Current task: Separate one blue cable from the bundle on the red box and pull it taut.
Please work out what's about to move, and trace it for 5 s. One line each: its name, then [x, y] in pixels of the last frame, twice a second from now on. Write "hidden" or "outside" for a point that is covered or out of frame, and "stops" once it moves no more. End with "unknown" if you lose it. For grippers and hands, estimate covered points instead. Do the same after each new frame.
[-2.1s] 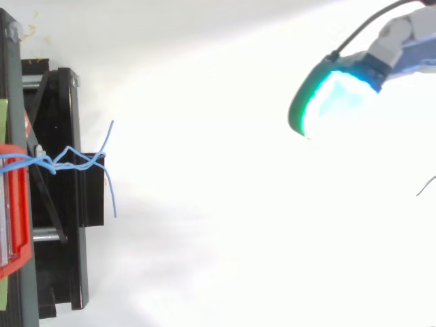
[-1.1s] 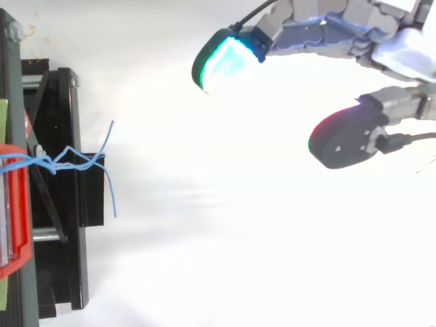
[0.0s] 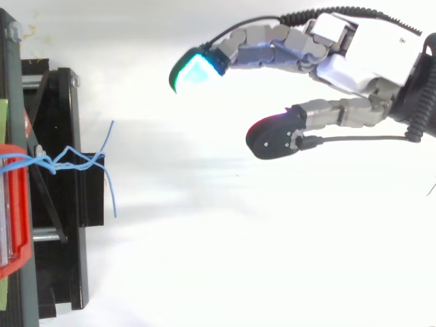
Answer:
blue cable: [65, 161] [65, 161] [65, 161] [65, 161] [65, 162] [65, 170] [65, 184] [66, 190] [70, 183] [72, 174] [72, 167]
blue cable: [72, 168] [72, 168] [72, 168] [72, 168] [72, 168] [75, 180] [82, 200] [85, 206] [86, 193] [86, 179] [85, 167]
blue cable with tape marker: [59, 159] [59, 159] [59, 159] [59, 159] [59, 160] [62, 171] [69, 190] [73, 197] [74, 188] [75, 176] [76, 166]
robot's hand: [230, 116] [196, 108] [159, 128] [117, 148] [90, 151] [90, 186] [106, 257] [115, 266] [131, 239] [127, 237] [125, 227]

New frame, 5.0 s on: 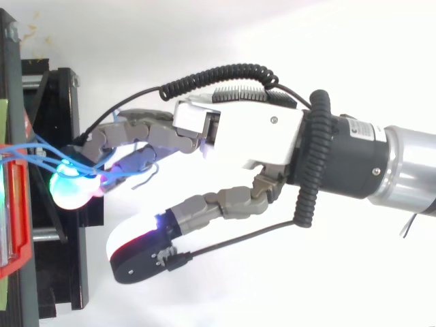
blue cable: [72, 167] [79, 156] [84, 147] [83, 119] [78, 116] [77, 129] [79, 123] [81, 116] [81, 112] [73, 122] [71, 130]
blue cable: [85, 167] [89, 153] [92, 145] [92, 119] [87, 113] [81, 120] [82, 115] [84, 110] [83, 103] [79, 89] [86, 94]
blue cable with tape marker: [76, 166] [80, 157] [83, 150] [83, 122] [80, 118] [75, 131] [77, 127] [79, 123] [78, 121] [70, 128] [73, 135]
robot's hand: [125, 227] [136, 194] [126, 163] [135, 127] [133, 122] [127, 148] [120, 133] [122, 115] [140, 114] [117, 108] [109, 110]

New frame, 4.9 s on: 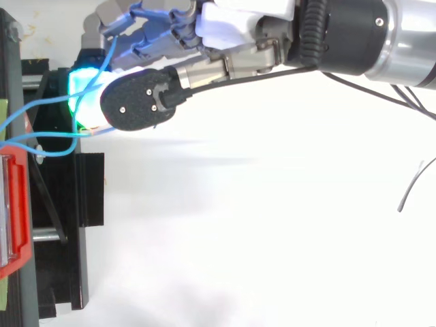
blue cable: [70, 129] [72, 130] [69, 123] [68, 116] [69, 116] [70, 112] [71, 108] [73, 105] [76, 103] [81, 104] [90, 115]
blue cable: [84, 93] [90, 97] [84, 89] [91, 108] [119, 96] [111, 107] [92, 126] [82, 141] [83, 151] [84, 158] [83, 159]
blue cable with tape marker: [73, 135] [76, 137] [76, 128] [71, 124] [74, 123] [72, 124] [69, 126] [67, 127] [65, 129] [64, 132] [66, 138]
robot's hand: [109, 110] [109, 106] [103, 103] [109, 103] [106, 95] [110, 101] [111, 100] [110, 101] [111, 108] [126, 115] [144, 131]

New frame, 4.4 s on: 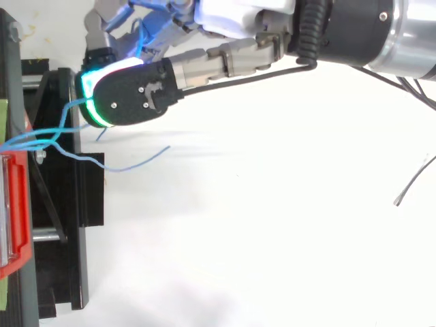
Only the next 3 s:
blue cable: [79, 102] [88, 113] [98, 124] [104, 130] stops
blue cable with tape marker: [64, 131] [66, 137] [68, 142] stops
robot's hand: [116, 110] [142, 127] [146, 135] stops

